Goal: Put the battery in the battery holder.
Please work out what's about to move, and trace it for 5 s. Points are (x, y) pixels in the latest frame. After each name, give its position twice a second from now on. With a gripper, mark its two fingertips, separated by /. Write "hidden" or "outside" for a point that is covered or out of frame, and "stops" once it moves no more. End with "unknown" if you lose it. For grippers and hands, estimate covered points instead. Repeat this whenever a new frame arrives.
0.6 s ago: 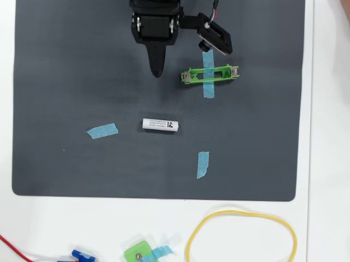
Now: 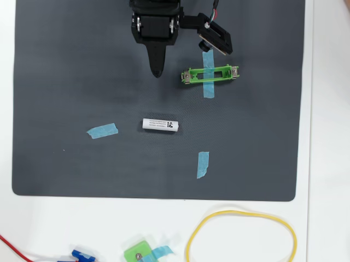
white cylindrical battery: (161, 125) (161, 125) (161, 125) (161, 125) (161, 125) (161, 125) (161, 126) (161, 127) (191, 96) (211, 75) (215, 75)
gripper: (158, 82)/(158, 82) (158, 82)/(158, 82) (168, 99)/(168, 99) (175, 114)/(175, 114) (174, 111)/(175, 99) (175, 114)/(176, 101) (174, 113)/(176, 101) (174, 113)/(175, 109) (200, 84)/(200, 79) (216, 66)/(216, 62) (220, 65)/(220, 61)

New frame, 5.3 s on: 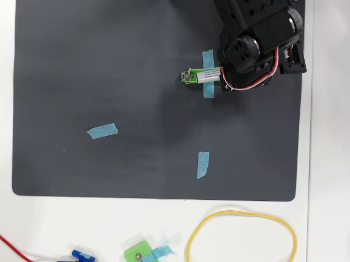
gripper: (221, 66)/(220, 62) (217, 68)/(217, 63) (217, 68)/(217, 63) (212, 64)/(212, 59) (214, 64)/(214, 59) (219, 64)/(219, 60) (216, 66)/(216, 61) (216, 65)/(216, 62) (213, 65)/(213, 65) (194, 66)/(194, 66) (144, 86)/(144, 86)

